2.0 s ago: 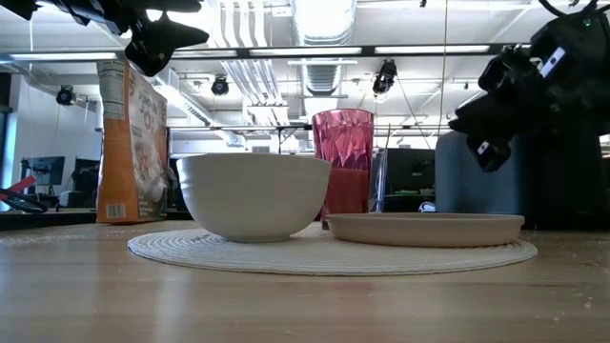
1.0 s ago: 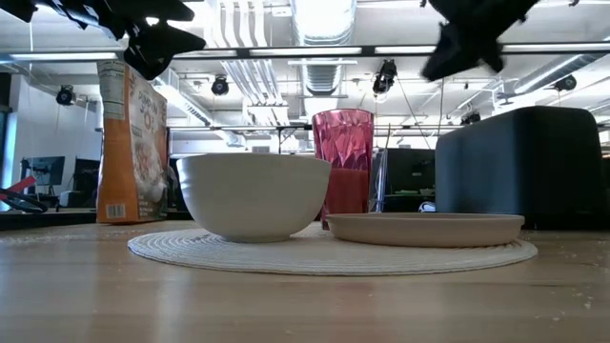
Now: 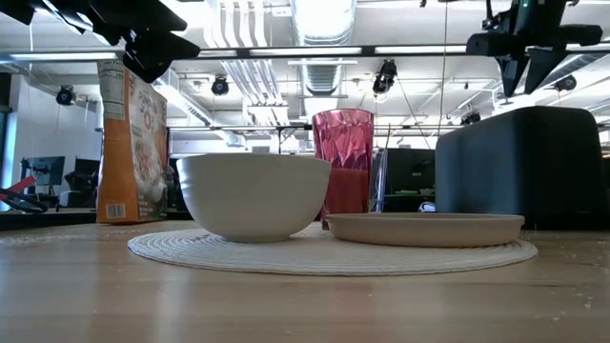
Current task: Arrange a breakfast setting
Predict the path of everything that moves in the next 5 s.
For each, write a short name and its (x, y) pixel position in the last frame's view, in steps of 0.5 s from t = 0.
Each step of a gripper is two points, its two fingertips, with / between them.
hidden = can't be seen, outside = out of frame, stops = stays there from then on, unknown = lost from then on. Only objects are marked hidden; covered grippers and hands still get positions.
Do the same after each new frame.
brown bagel: hidden hidden hidden hidden hidden hidden (532, 129) (496, 102) (452, 69) (431, 89) (431, 131)
robot's left gripper: (198, 51)/(187, 29) (193, 58)/(181, 37) (188, 60)/(175, 39) (186, 60)/(173, 39) (186, 61)/(173, 41) (187, 59)/(174, 38) (190, 57)/(179, 34) (192, 56)/(180, 33) (193, 55)/(182, 31) (183, 49)/(169, 22) (181, 48)/(165, 21)
robot's right gripper: (514, 95)/(530, 92) (510, 108)/(526, 104) (507, 122)/(522, 118) (508, 123)/(523, 119) (512, 127)/(518, 124) (517, 119)/(522, 118) (524, 113)/(530, 112) (501, 79)/(506, 78) (448, 53)/(453, 56) (430, 57)/(432, 65) (428, 101)/(430, 109)

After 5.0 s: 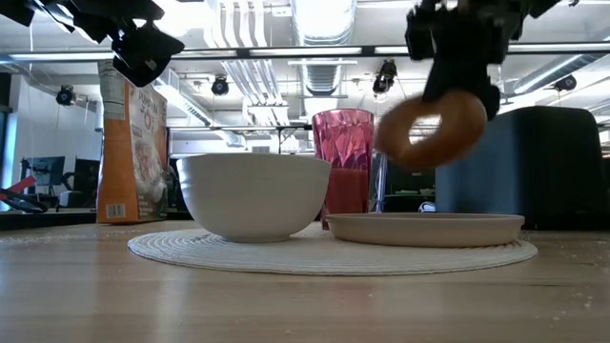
brown bagel: (431, 131) (435, 159) (438, 187) (444, 211) (445, 223) stops
robot's left gripper: (181, 48)/(165, 21) (181, 49)/(165, 22) (183, 50)/(167, 24) (184, 46)/(168, 19) (181, 42)/(163, 15) (191, 40)/(177, 21) (196, 39)/(184, 23) (199, 38)/(188, 24) (200, 35)/(189, 21) (202, 25)/(191, 10) (204, 25)/(193, 10)
robot's right gripper: (428, 101)/(430, 109) (431, 152)/(434, 158) (433, 148)/(440, 162) (428, 102)/(436, 118) (423, 52)/(436, 81) (575, 5)/outside outside outside outside outside outside

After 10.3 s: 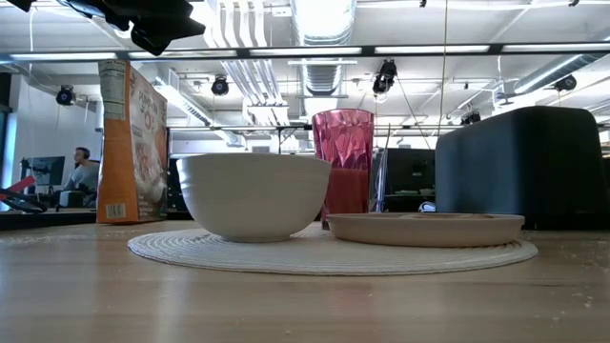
red fruit: hidden hidden hidden (456, 41) (384, 29) (298, 27) (275, 28) (277, 25) (261, 6) (250, 0) (246, 0)
robot's left gripper: (204, 29)/(193, 13) (204, 29)/(193, 13) (204, 29)/(193, 13) (204, 29)/(194, 13) (204, 29)/(193, 13) outside outside outside outside outside outside
robot's right gripper: outside outside outside outside (410, 64)/(418, 76) (299, 29)/(309, 38) (285, 13)/(294, 22) (285, 15)/(295, 23) outside outside outside

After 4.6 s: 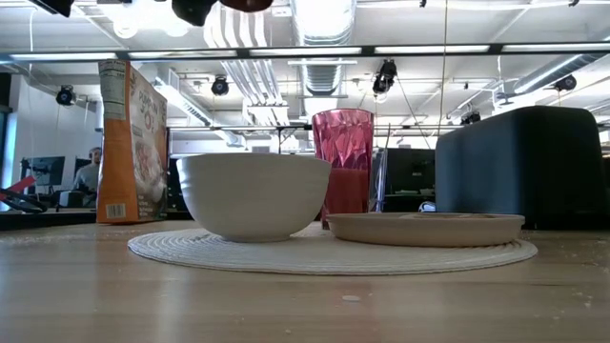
red fruit: (248, 0) (246, 0) hidden hidden (253, 71) (252, 121) hidden hidden hidden hidden hidden
robot's left gripper: outside outside outside outside (249, 25)/(249, 17) (247, 113)/(252, 110) (259, 157)/(264, 157) (255, 176)/(262, 177) (255, 181)/(261, 180) (256, 141)/(262, 136) (247, 78)/(250, 67)
robot's right gripper: outside outside outside outside outside outside/(333, 5) outside/(337, 11) (330, 11)/(344, 26) (330, 11)/(343, 26) (336, 27)/(352, 38) (366, 86)/(384, 88)

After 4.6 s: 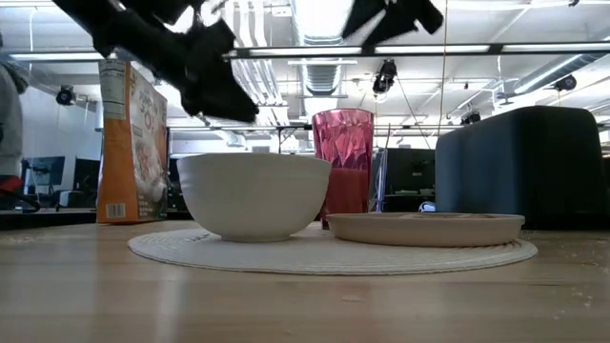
metal spoon: (380, 173) (380, 173) (380, 173) (380, 173) (380, 173) (379, 173) (377, 172) (369, 163) (362, 148) (352, 113) (334, 83)
robot's left gripper: (254, 123)/(259, 117) (247, 76)/(249, 64) (244, 81)/(247, 69) (243, 82)/(245, 72) (243, 82)/(245, 72) (243, 83)/(245, 73) (243, 83)/(245, 73) (243, 83)/(245, 73) (242, 78)/(244, 68) (247, 54)/(249, 42) (262, 23)/(264, 15)
robot's right gripper: (343, 41)/(361, 50) (370, 96)/(387, 96) (378, 113)/(395, 114) (386, 130)/(403, 131) (378, 139)/(395, 143) (379, 138)/(391, 141) (381, 136)/(383, 137) (382, 136)/(382, 136) (371, 111)/(371, 111) (364, 69)/(364, 69) (339, 34)/(339, 34)

